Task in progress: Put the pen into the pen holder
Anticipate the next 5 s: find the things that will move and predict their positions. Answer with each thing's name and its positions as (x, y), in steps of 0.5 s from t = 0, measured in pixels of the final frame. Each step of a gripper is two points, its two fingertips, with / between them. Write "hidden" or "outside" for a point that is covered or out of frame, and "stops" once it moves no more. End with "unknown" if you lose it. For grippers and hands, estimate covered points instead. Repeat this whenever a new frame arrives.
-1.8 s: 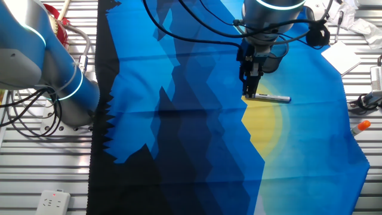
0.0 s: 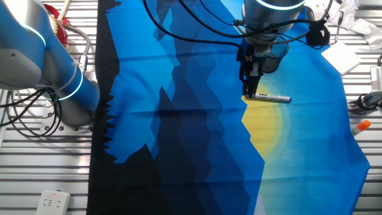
gripper: (242, 63)/(245, 94) (242, 65)/(245, 92) (242, 76)/(244, 86) (243, 81)/(243, 81) (244, 81)/(244, 81) (265, 80)/(265, 80) (282, 79)/(282, 79) (277, 87)/(277, 87) (277, 93)/(277, 93) (282, 92)/(282, 92) (280, 91)/(280, 91)

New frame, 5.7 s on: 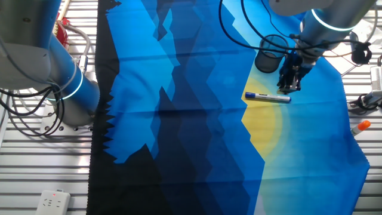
white pen with blue cap: (268, 97) (268, 97) (268, 97) (268, 99) (270, 105) (272, 99) (269, 95) (265, 93) (259, 87) (253, 82) (246, 76)
gripper: (280, 91)/(280, 91) (280, 91)/(280, 91) (280, 91)/(280, 91) (280, 93)/(280, 98) (280, 104)/(282, 110) (282, 100)/(283, 104) (287, 98)/(287, 101) (279, 93)/(280, 97) (268, 90)/(269, 93) (265, 84)/(265, 88) (259, 77)/(259, 81)

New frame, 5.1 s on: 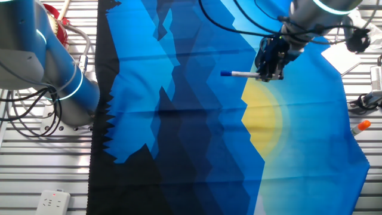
white pen with blue cap: (245, 75) (246, 67) (249, 57) (251, 52) (254, 58) (256, 63) (255, 67) (254, 71) (252, 70) (248, 68) (248, 69)
gripper: (259, 77)/(259, 80) (259, 71)/(259, 74) (263, 59)/(262, 62) (265, 55)/(264, 58) (267, 61)/(267, 64) (271, 64)/(272, 67) (271, 66)/(272, 69) (271, 67)/(272, 70) (266, 65)/(267, 68) stops

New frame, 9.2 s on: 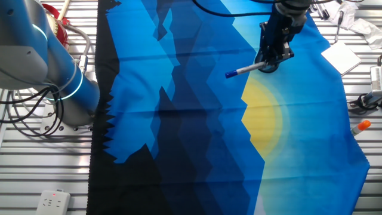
white pen with blue cap: (248, 69) (248, 68) (248, 69) (248, 69) (248, 68) (247, 68) (246, 64) (238, 56) (230, 48) (229, 49) (230, 51)
gripper: (263, 65)/(265, 68) (264, 65)/(265, 68) (263, 65)/(265, 68) (263, 65)/(265, 68) (263, 65)/(265, 68) (263, 65)/(264, 68) (262, 61)/(263, 64) (249, 48)/(250, 51) (245, 44)/(246, 48) stops

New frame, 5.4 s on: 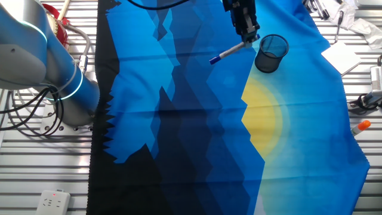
white pen with blue cap: (230, 51) (230, 52) (231, 52) (230, 51) (231, 53) (233, 54) (228, 46) (220, 35) (221, 34) (222, 32) (223, 31)
gripper: (245, 43)/(247, 46) (245, 43)/(246, 46) (245, 43)/(247, 46) (245, 43)/(247, 46) (246, 47)/(248, 50) (246, 47)/(248, 50) (242, 41)/(243, 44) (231, 32)/(231, 36) (220, 25)/(220, 29) (233, 29)/(233, 33) (237, 33)/(237, 36)

